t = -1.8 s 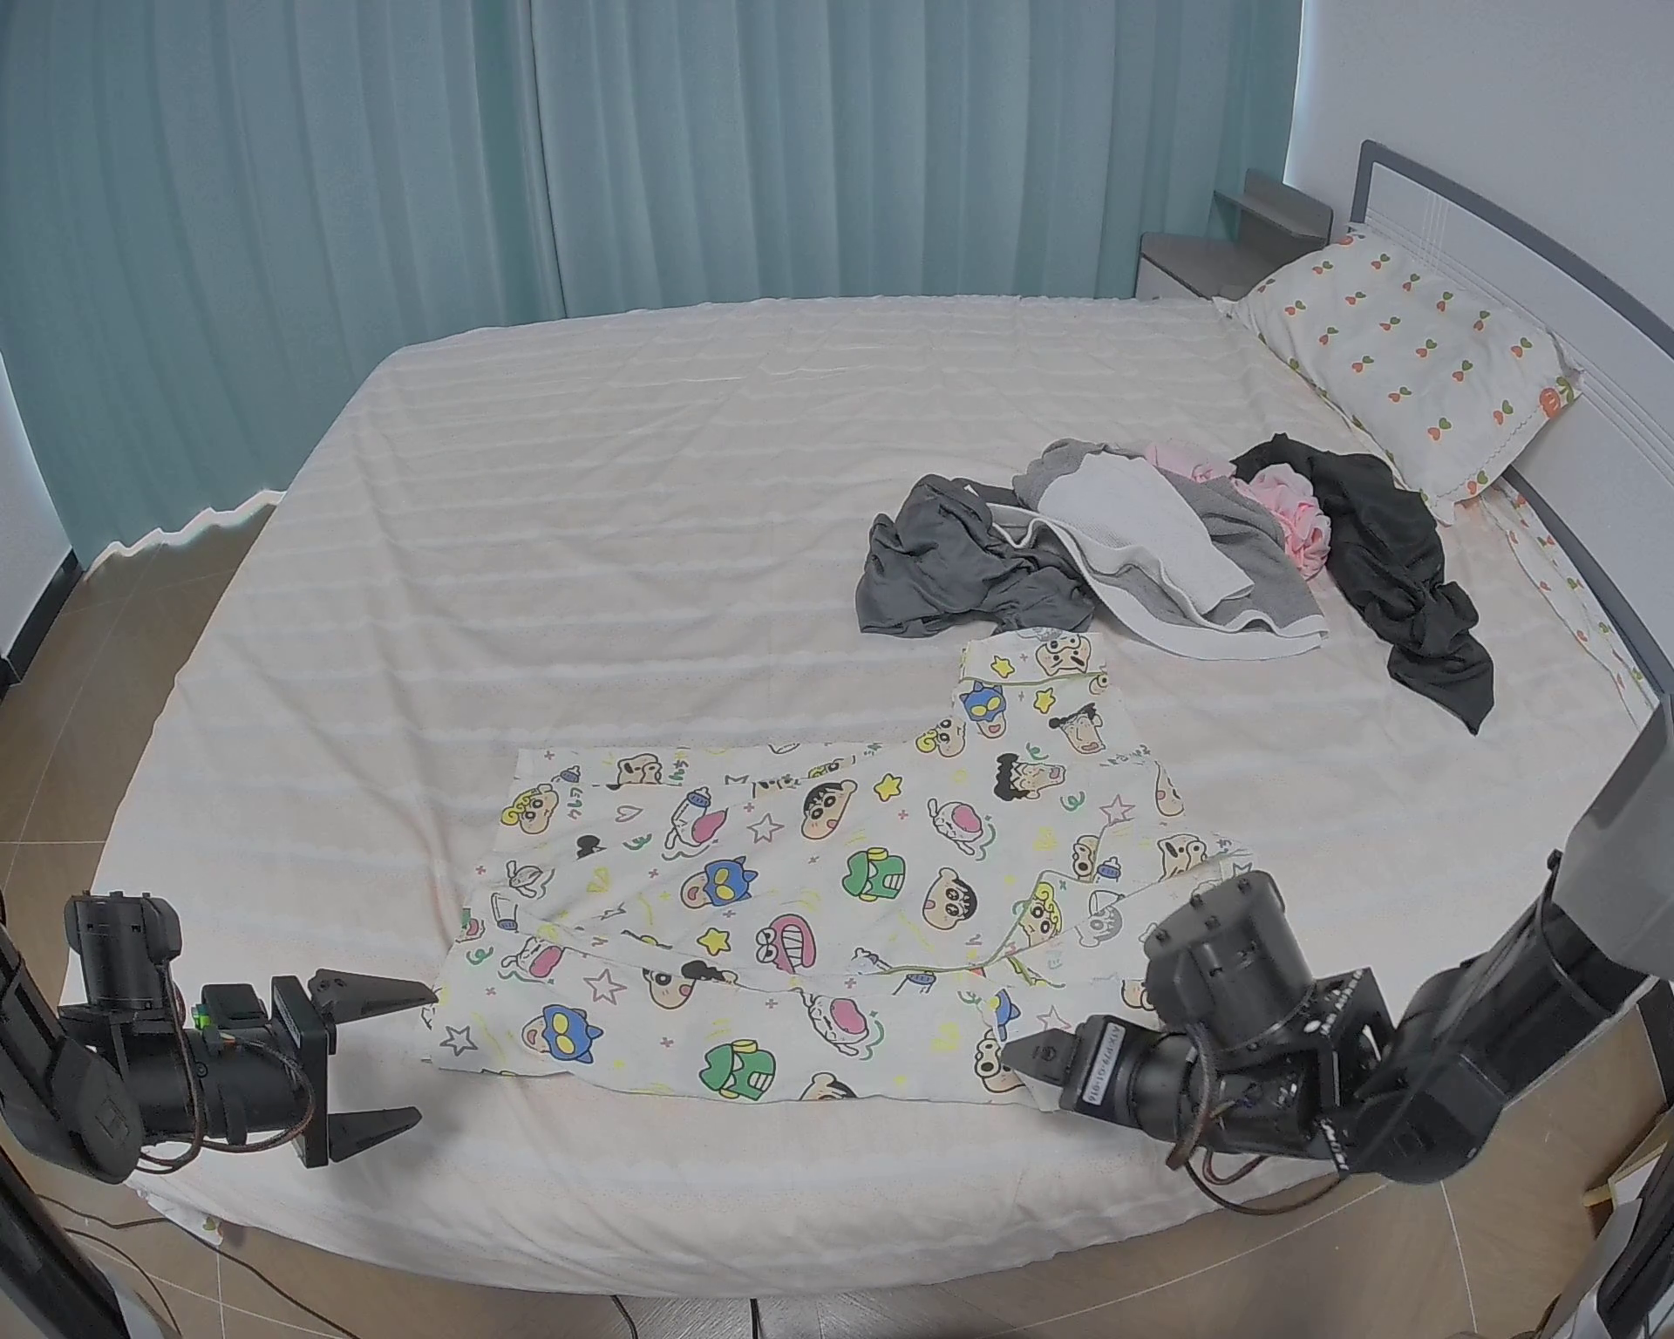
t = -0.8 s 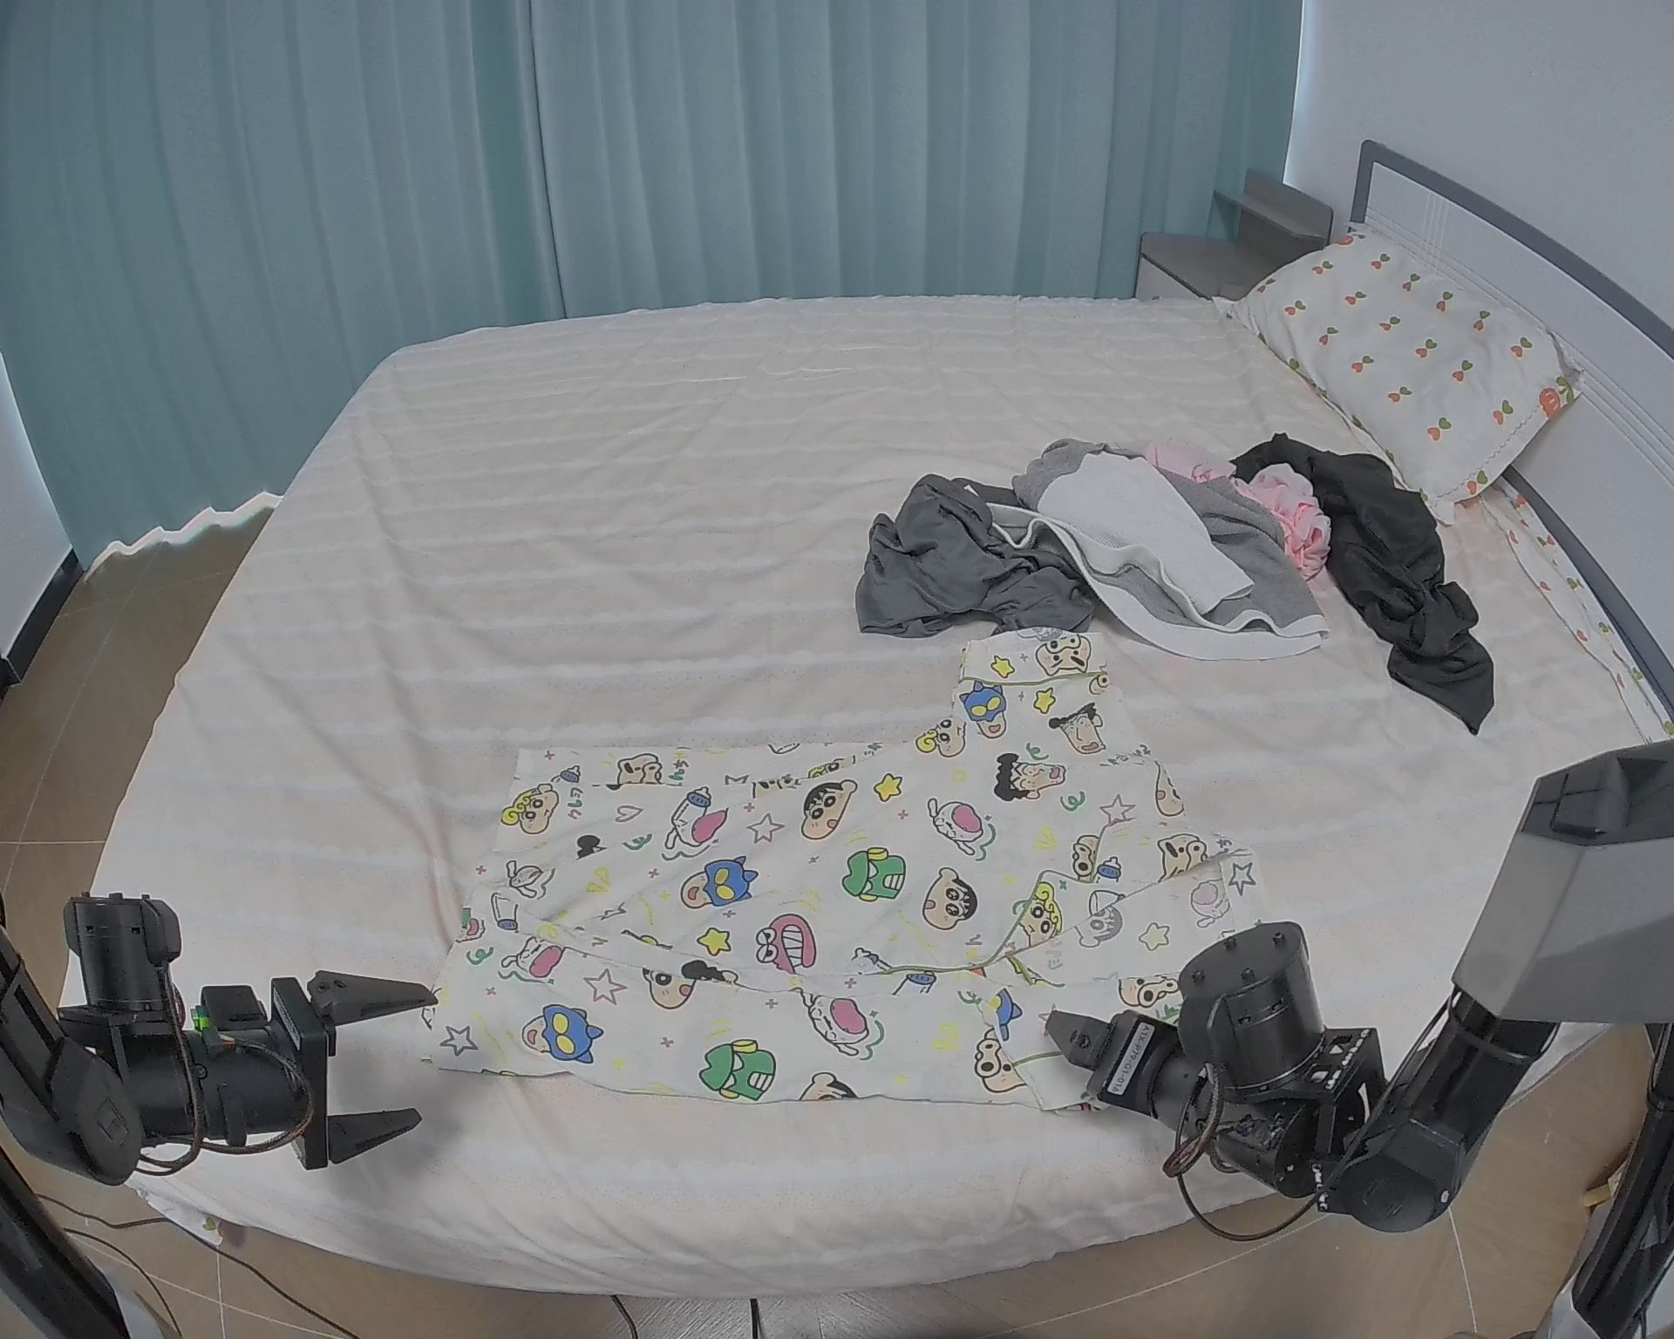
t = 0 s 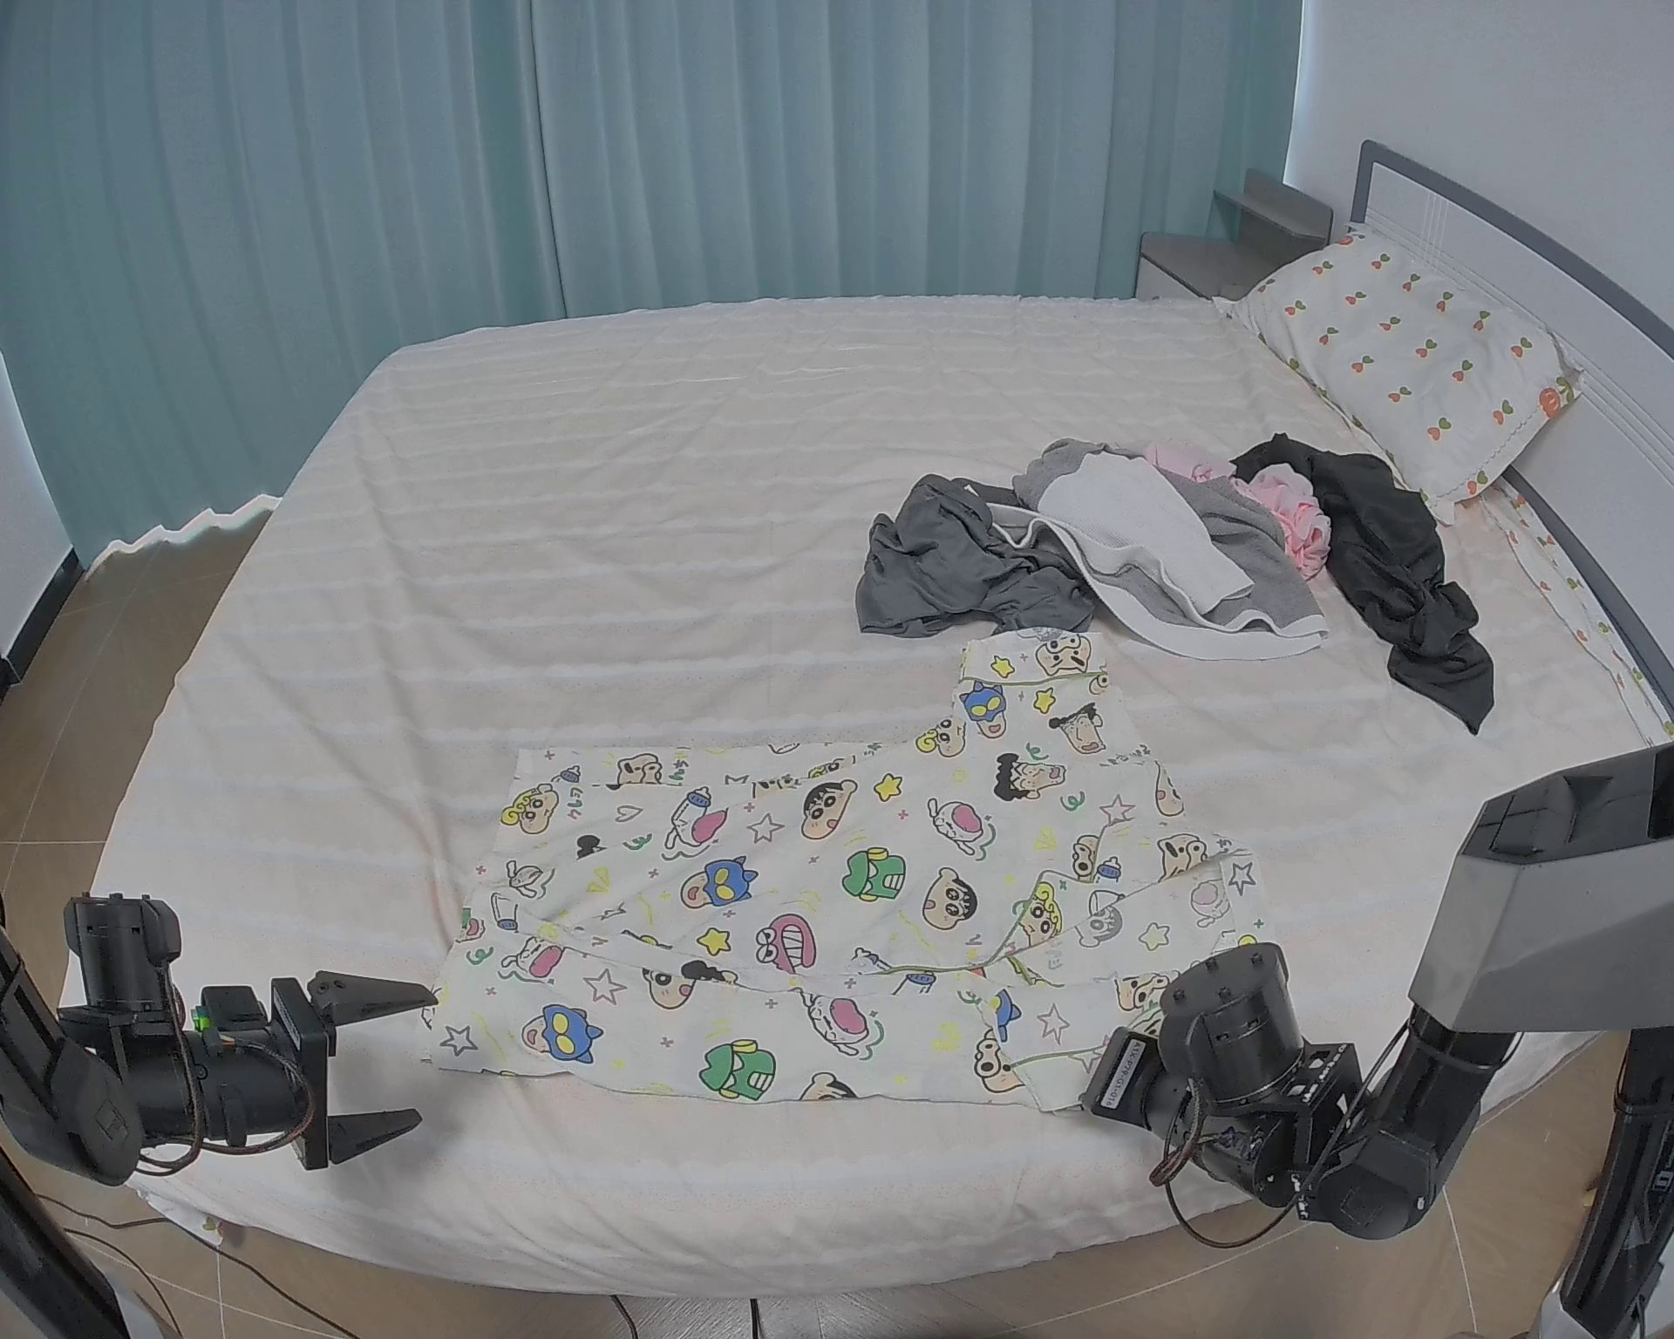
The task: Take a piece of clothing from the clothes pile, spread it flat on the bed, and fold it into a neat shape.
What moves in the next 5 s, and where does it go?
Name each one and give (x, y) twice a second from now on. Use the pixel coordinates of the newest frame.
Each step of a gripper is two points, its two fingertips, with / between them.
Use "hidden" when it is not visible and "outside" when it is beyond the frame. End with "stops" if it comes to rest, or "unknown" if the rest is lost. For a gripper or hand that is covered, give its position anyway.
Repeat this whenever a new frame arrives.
cartoon print pajama shirt: (868, 913) (868, 913) (868, 913) (868, 913) (868, 914) (868, 915) (868, 918) (868, 922) (839, 978) (825, 1024) (824, 1030)
robot's left gripper: (416, 1112)/(429, 998) (416, 1112)/(429, 998) (416, 1112)/(429, 998) (416, 1112)/(429, 998) (416, 1111)/(429, 998) (416, 1112)/(429, 999) (416, 1112)/(429, 999) (425, 1115)/(439, 1002) (433, 1110)/(452, 1000) (360, 1041)/(406, 964) (356, 1017)/(441, 1030)
robot's right gripper: (1116, 1053)/(1121, 1054) (1133, 1034)/(1139, 1035) (1138, 997)/(1144, 998) (1136, 956)/(1142, 957) (1144, 1012)/(1150, 1013) (1159, 1066)/(1165, 1068) (1093, 1084)/(1215, 1116) (1114, 990)/(1228, 1043) (1169, 960)/(1266, 1009) (1168, 982)/(1268, 1021) (1160, 1014)/(1263, 1041)

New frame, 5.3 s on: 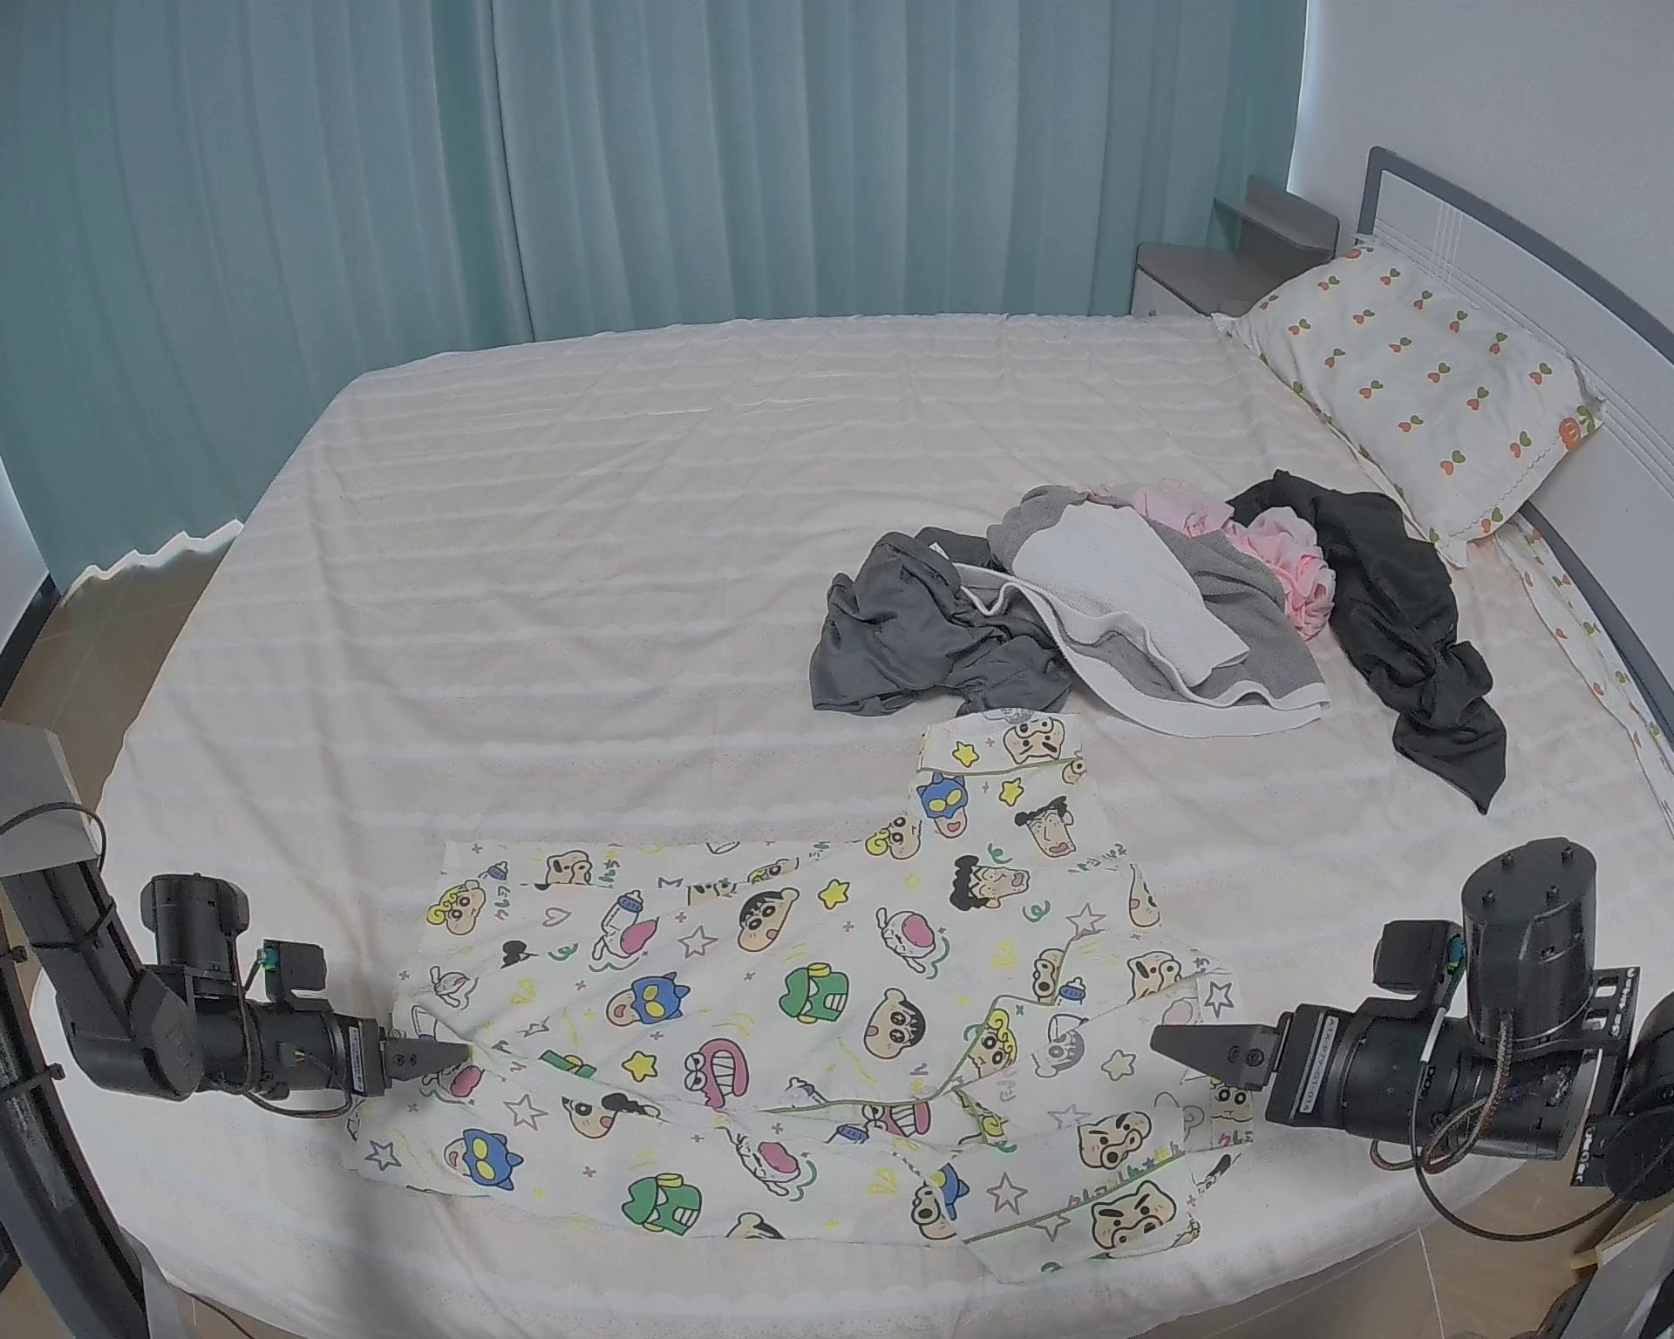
robot's left gripper: (382, 1035)/(462, 1049) (387, 1031)/(462, 1059) (403, 1072)/(406, 1073) (382, 1105)/(385, 1106) (335, 1127)/(337, 1129) (319, 1105)/(322, 1106) (334, 1067)/(367, 1083) (360, 1063)/(418, 1093) (395, 1084)/(418, 1096) (388, 1085)/(391, 1086) (363, 1063)/(402, 1083)

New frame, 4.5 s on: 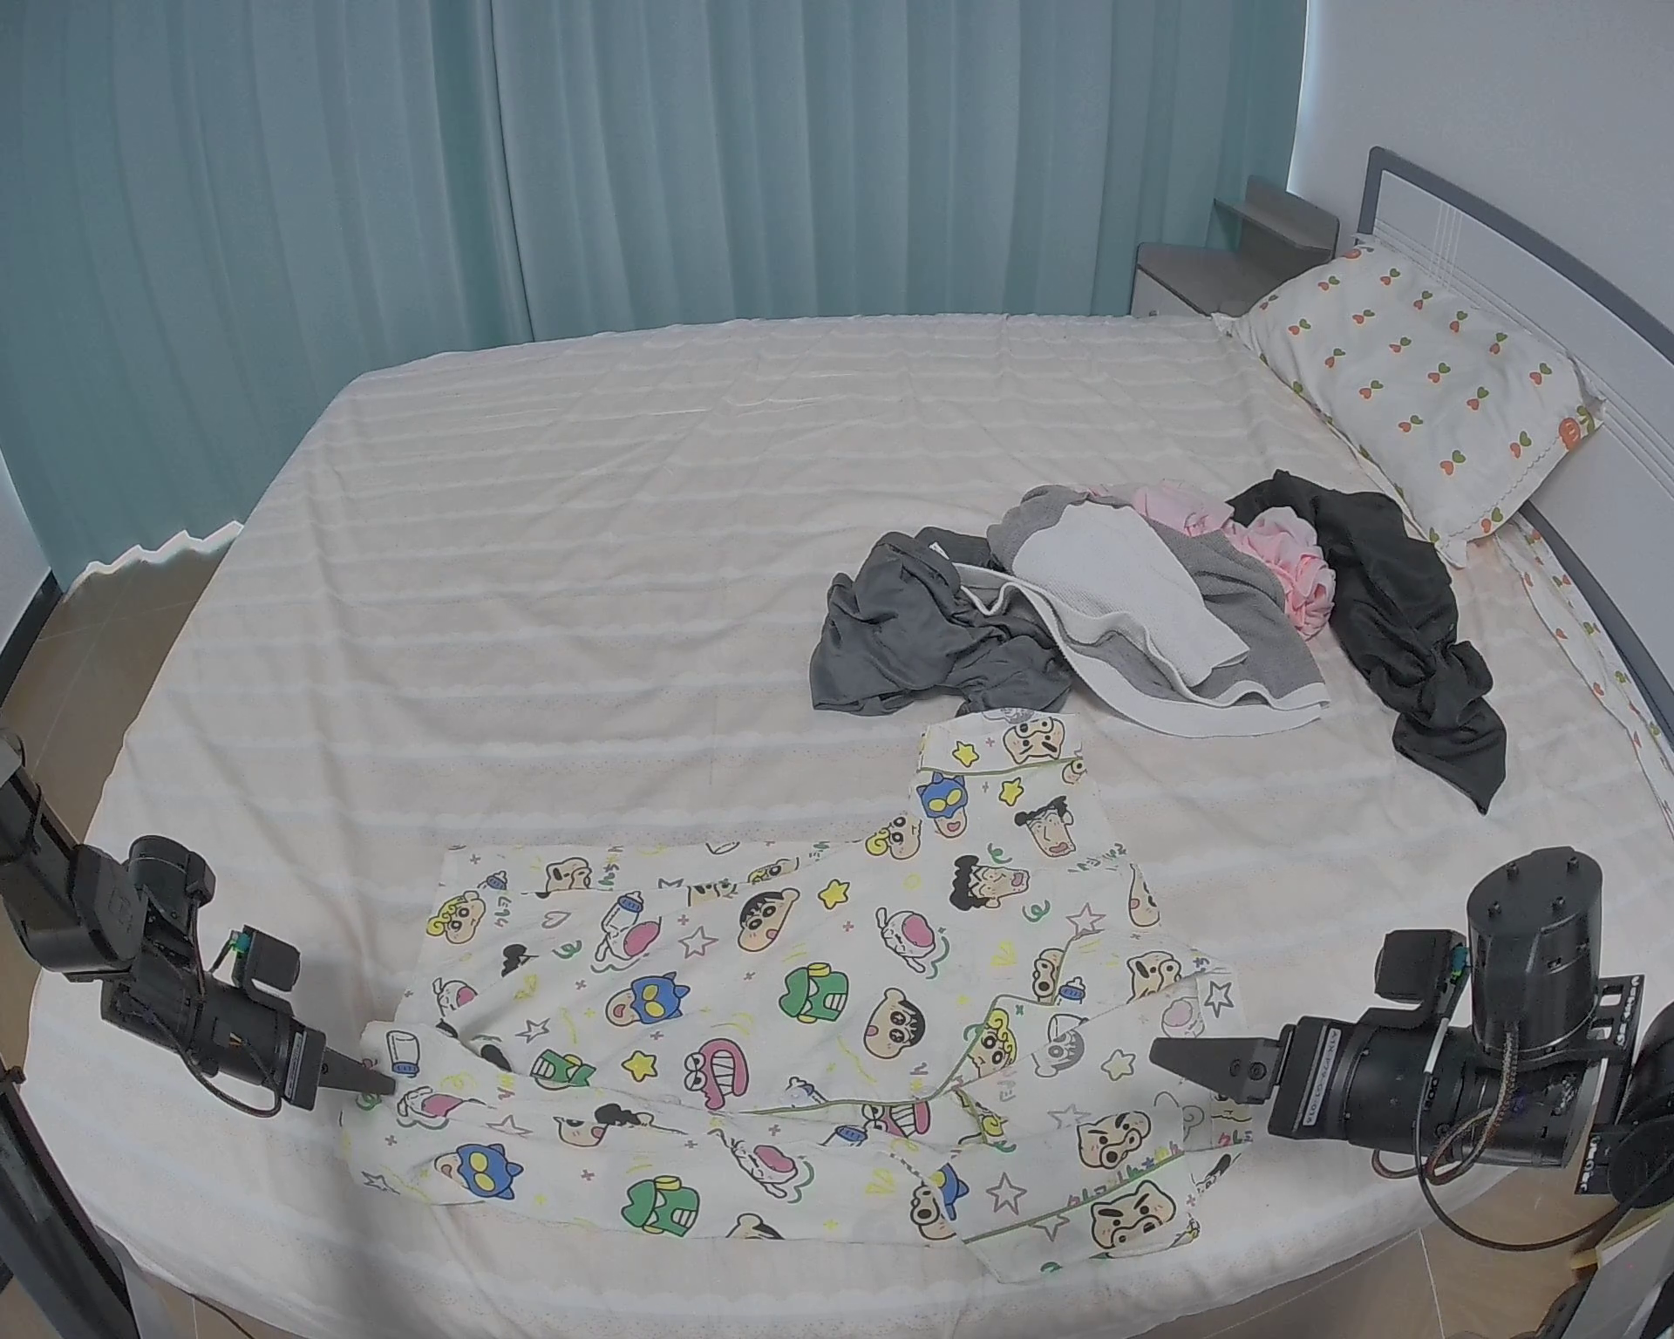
robot's left gripper: (388, 1085)/(391, 1086) (363, 1063)/(402, 1083) (378, 1083)/(439, 1117) (361, 1088)/(422, 1121) (353, 1091)/(415, 1126) (368, 1096)/(429, 1126) (392, 1113)/(415, 1125) (382, 1117)/(384, 1118) (357, 1140)/(360, 1142) (354, 1166)/(356, 1168) (344, 1200)/(347, 1201)

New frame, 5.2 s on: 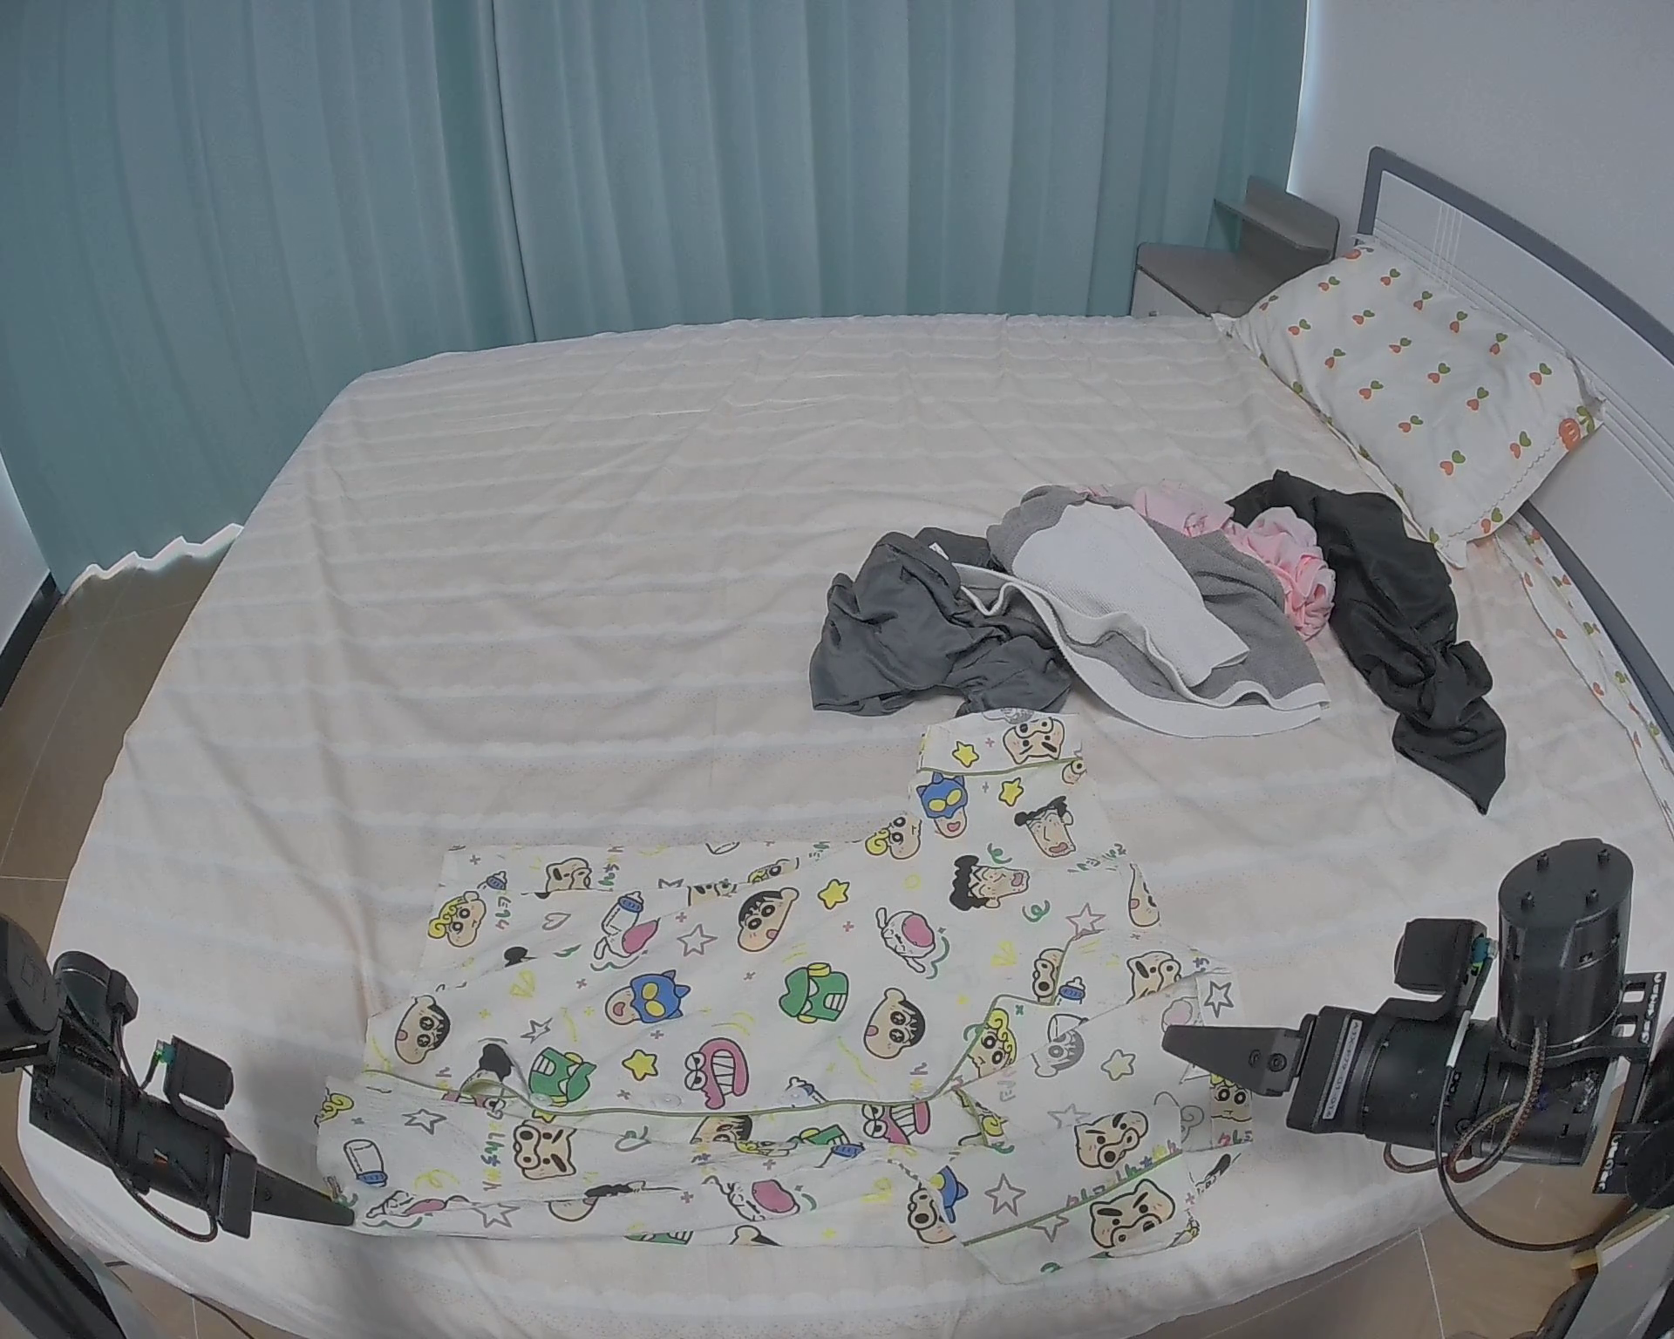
robot's left gripper: (347, 1215)/(349, 1217) (344, 1246)/(347, 1247) (354, 1240)/(357, 1242) (348, 1143)/(351, 1144) (375, 1076)/(378, 1076) (373, 1054)/(376, 1055) (376, 1063)/(378, 1063) stops
robot's right gripper: (1171, 1036)/(1272, 1052) (1171, 1037)/(1272, 1052) (1171, 1037)/(1272, 1052) (1170, 1038)/(1272, 1053) (1168, 1042)/(1271, 1056) (1166, 1044)/(1269, 1059) (1163, 1058)/(1266, 1068) (1108, 1128)/(1207, 1102) (1069, 1139)/(1162, 1118) (1112, 1143)/(1117, 1142) (1123, 1061)/(1128, 1060)

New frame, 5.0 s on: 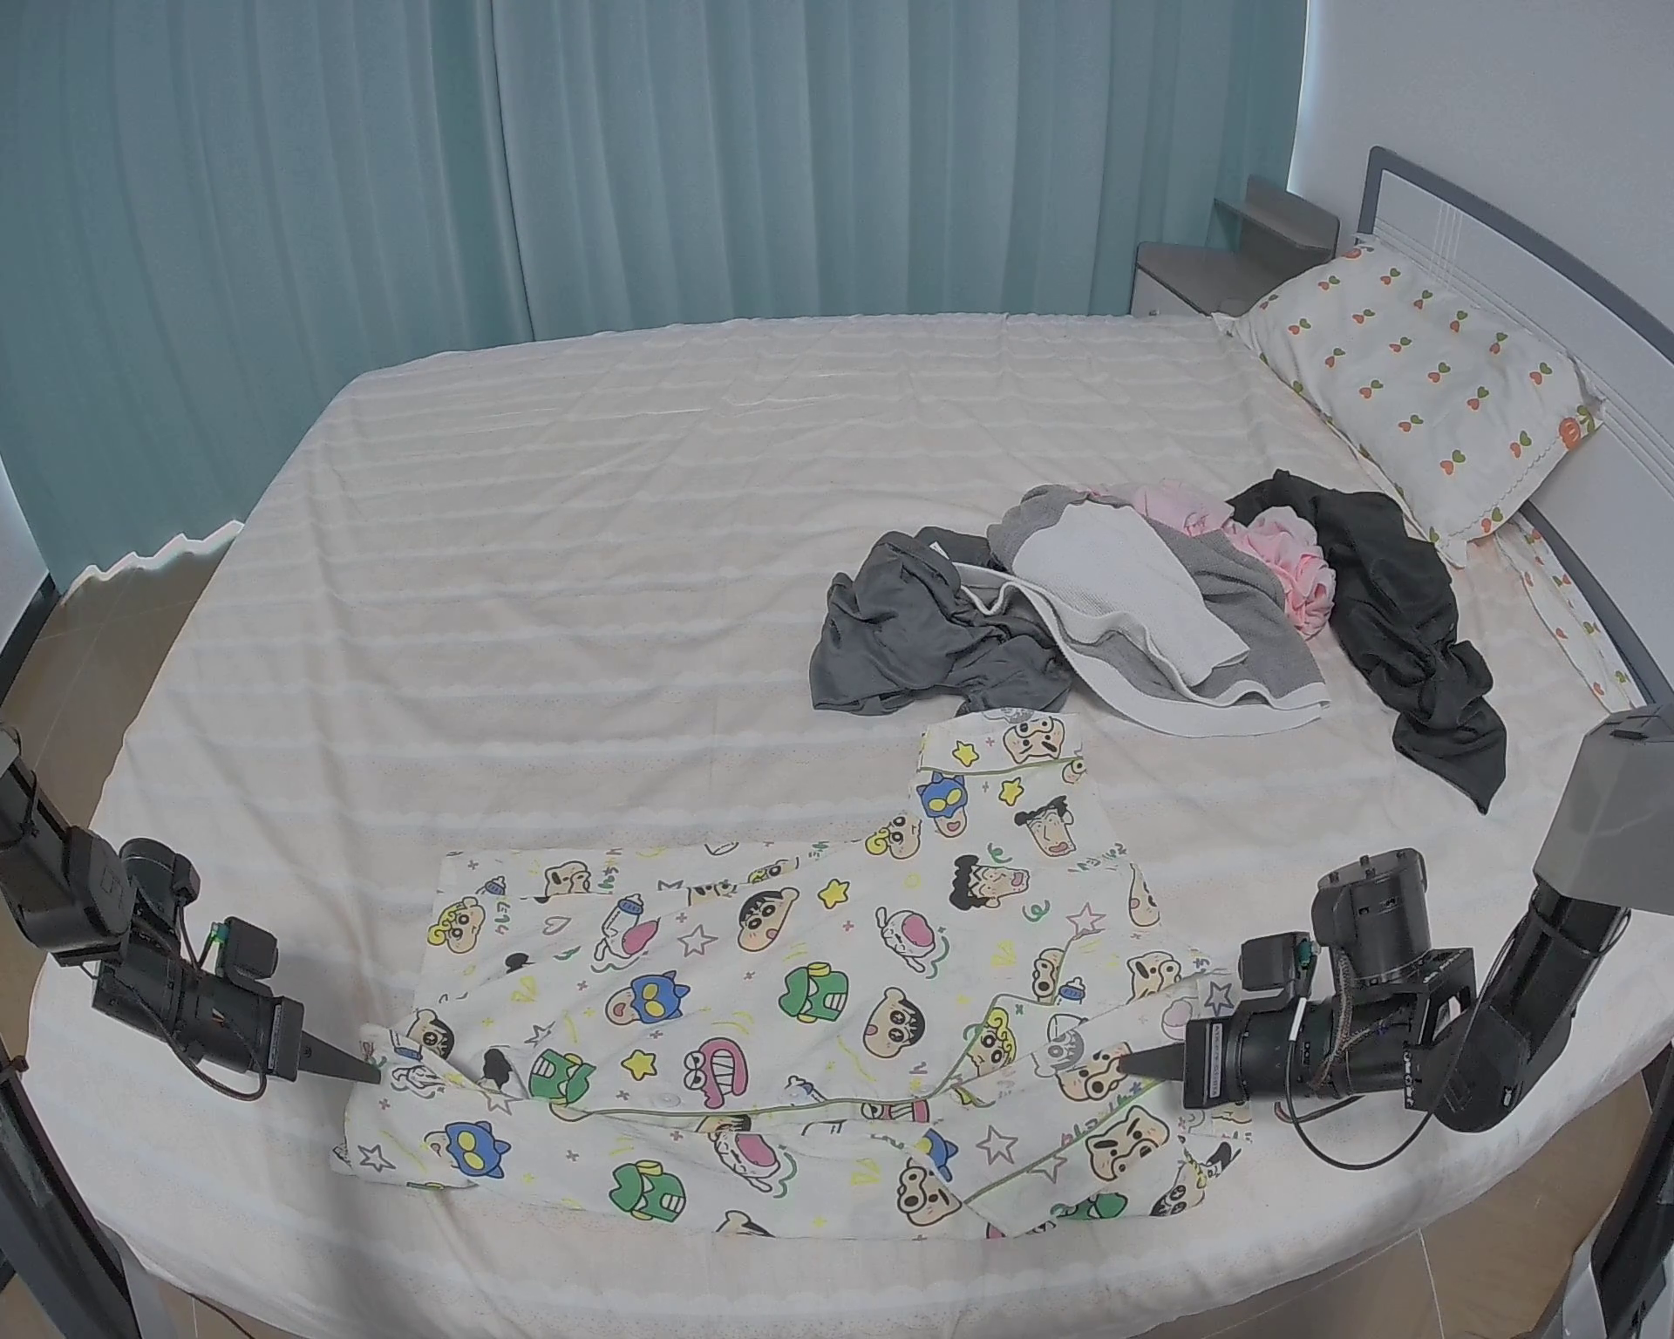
robot's left gripper: (374, 1076)/(377, 1076) (368, 1061)/(370, 1061) (370, 1052)/(372, 1053) (339, 1056)/(393, 1057) (253, 949)/(306, 911) (141, 747)/(210, 657) (283, 783)/(370, 711) (380, 889)/(467, 845) (432, 912)/(514, 870) (440, 911)/(523, 871) (437, 887)/(521, 850)
robot's right gripper: (1123, 1061)/(1128, 1060) (1142, 1004)/(1146, 1004) (1142, 1014)/(1147, 1014) (1112, 1017)/(1193, 1018) (1169, 992)/(1251, 990) (1199, 970)/(1279, 962) (1199, 943)/(1283, 947) (1176, 954)/(1264, 955) (1161, 969)/(1252, 965) stops

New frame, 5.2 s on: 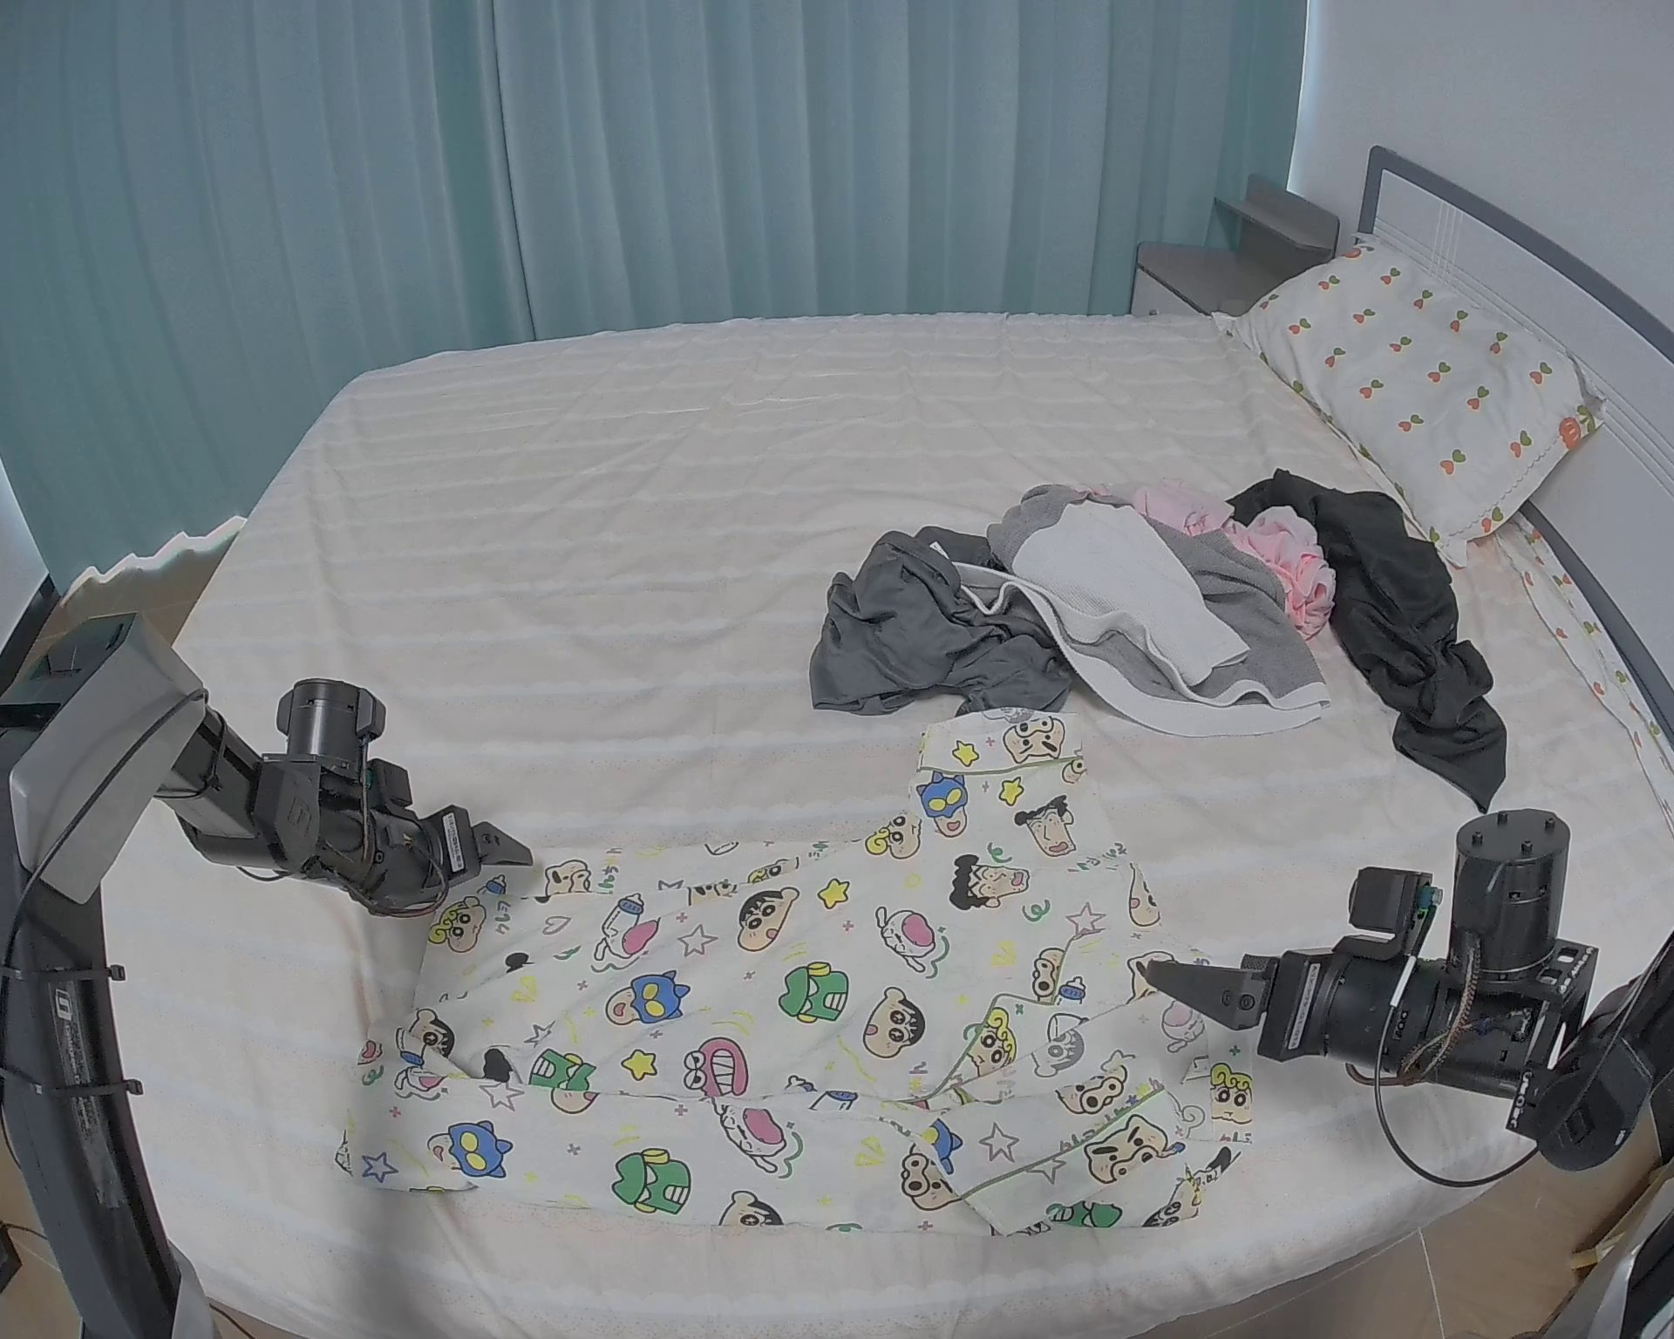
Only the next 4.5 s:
cartoon print pajama shirt: (821, 1025) (821, 1025) (812, 1014) (806, 1000) (806, 994) (808, 996) (808, 995) (806, 987) (803, 984) (799, 998)
robot's left gripper: (446, 894)/(524, 860) (481, 876)/(485, 874) (465, 805)/(469, 802) (458, 774)/(462, 771) (470, 756)/(474, 753) (478, 765)/(482, 762) (476, 764)/(480, 761) (457, 734)/(461, 731) (447, 747)/(451, 744) (432, 765)/(436, 762)
robot's right gripper: (1153, 969)/(1245, 965) (1130, 932)/(1223, 936) (1110, 877)/(1204, 892) (1079, 824)/(1173, 845) (1050, 792)/(1142, 814) (1008, 811)/(1098, 829) (1040, 824)/(1048, 825) (1045, 775)/(1049, 776) (1061, 778)/(1065, 780) (1068, 794)/(1071, 796)

